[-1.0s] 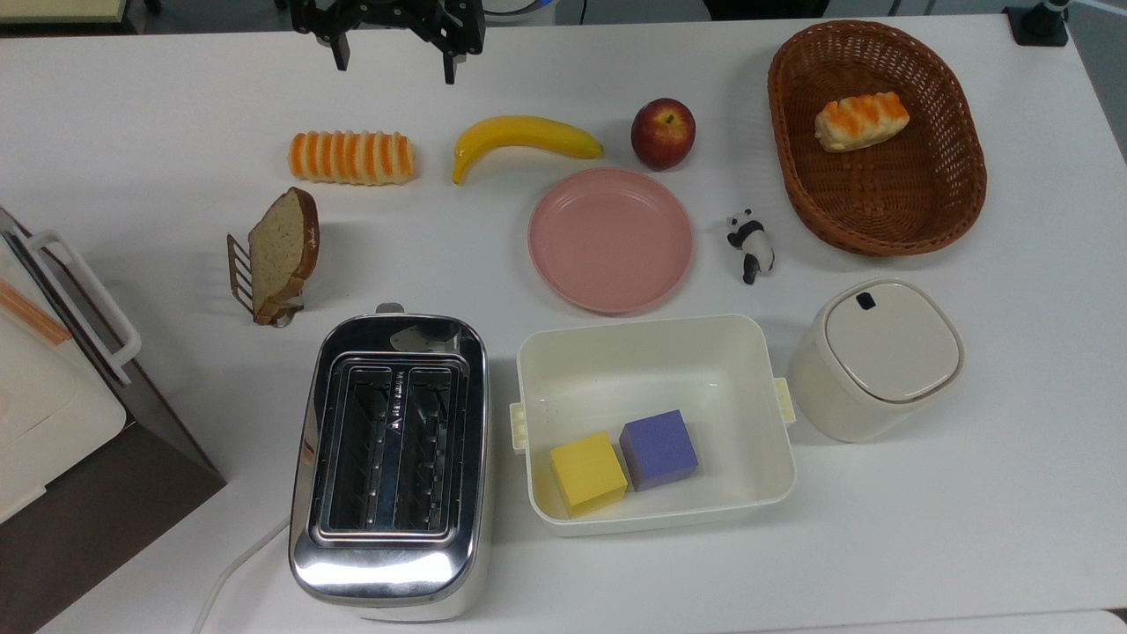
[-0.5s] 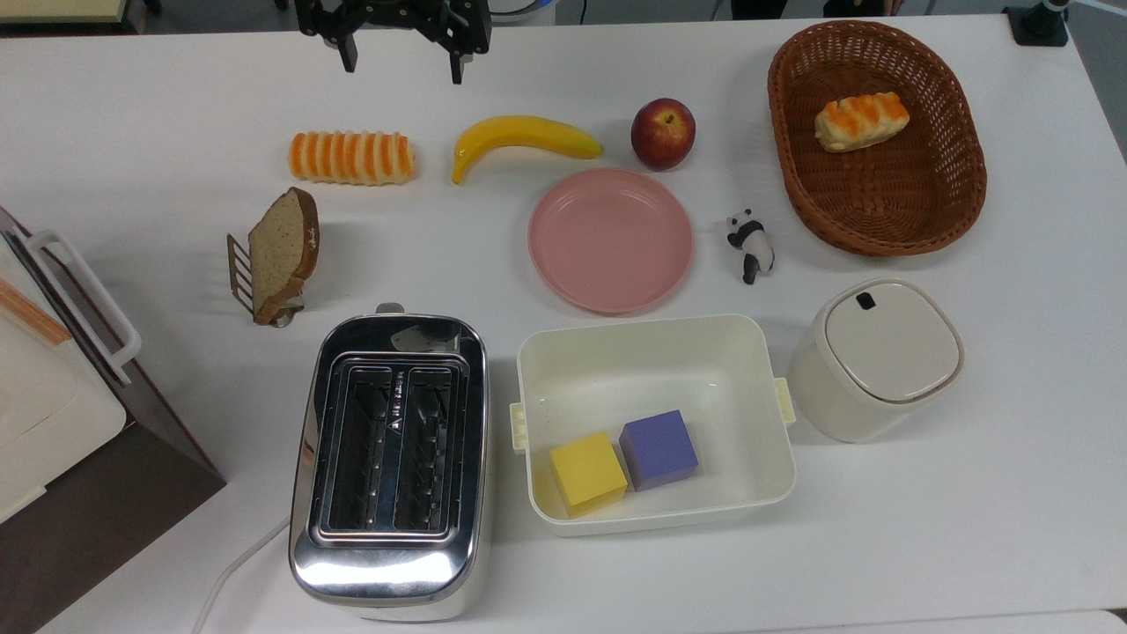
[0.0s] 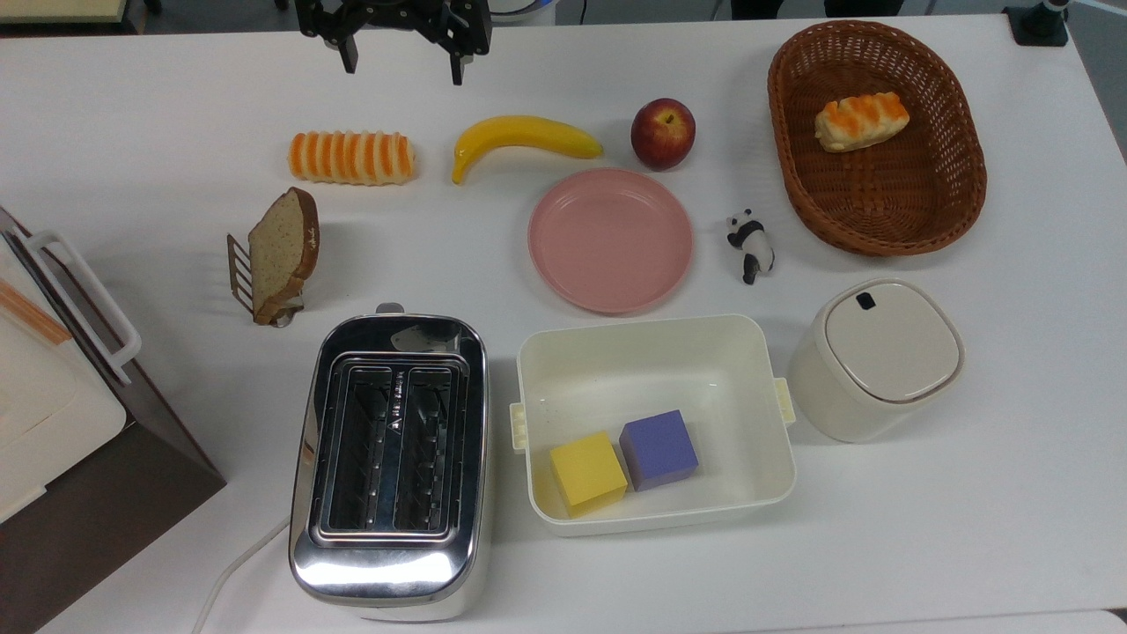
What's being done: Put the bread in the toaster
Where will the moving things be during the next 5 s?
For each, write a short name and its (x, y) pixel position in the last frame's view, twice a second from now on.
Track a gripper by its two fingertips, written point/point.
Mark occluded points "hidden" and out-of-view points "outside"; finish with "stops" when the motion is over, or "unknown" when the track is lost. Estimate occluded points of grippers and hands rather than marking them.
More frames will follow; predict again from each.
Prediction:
slice of brown bread: (284, 255) (284, 255) (284, 255) (284, 255) (284, 255) (284, 255) (284, 255) (282, 256) (274, 256) (263, 256) (299, 308)
gripper: (358, 67)/(456, 77) (358, 73)/(456, 84) (365, 112)/(462, 122) (379, 153)/(476, 162) (360, 173)/(459, 185) (341, 185)/(436, 188) (290, 216)/(375, 216) (282, 241)/(330, 240) (265, 229)/(277, 230) (276, 193)/(288, 194) (289, 246)/(302, 247)

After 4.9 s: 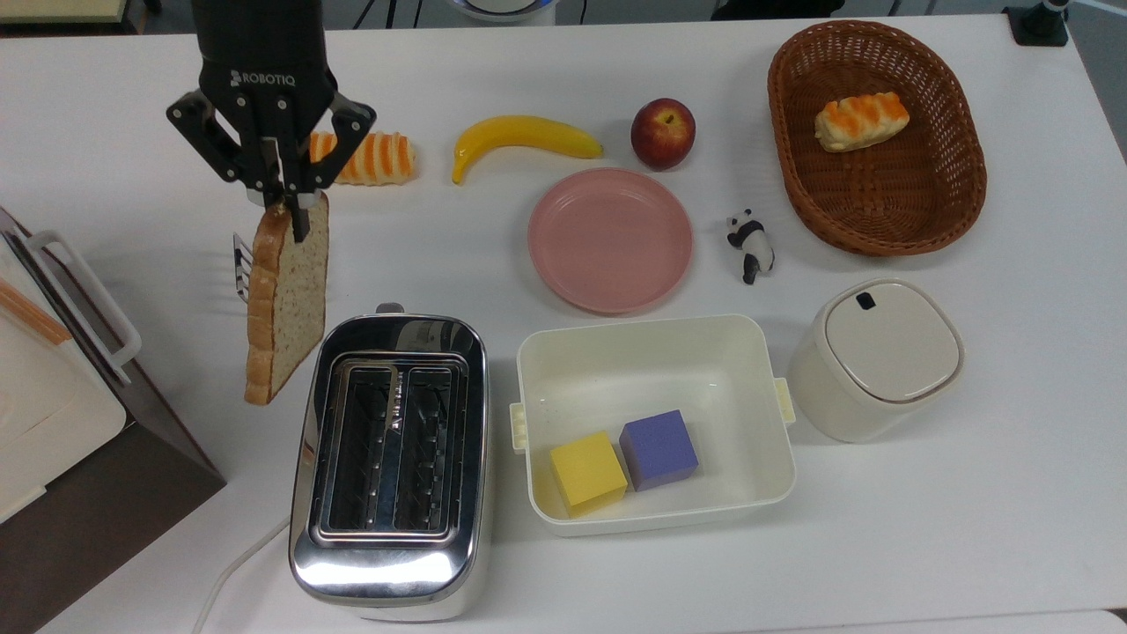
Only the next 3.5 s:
slice of brown bread: (287, 296) (358, 363) (369, 375) (339, 386) (335, 398) (350, 449) stops
gripper: (283, 236)/(296, 237) (360, 312)/(372, 313) (372, 320)/(384, 321) (329, 332)/(341, 334) (319, 334)/(349, 339) (285, 308)/(394, 324) (375, 128)/(476, 138) (408, 50)/(507, 55)

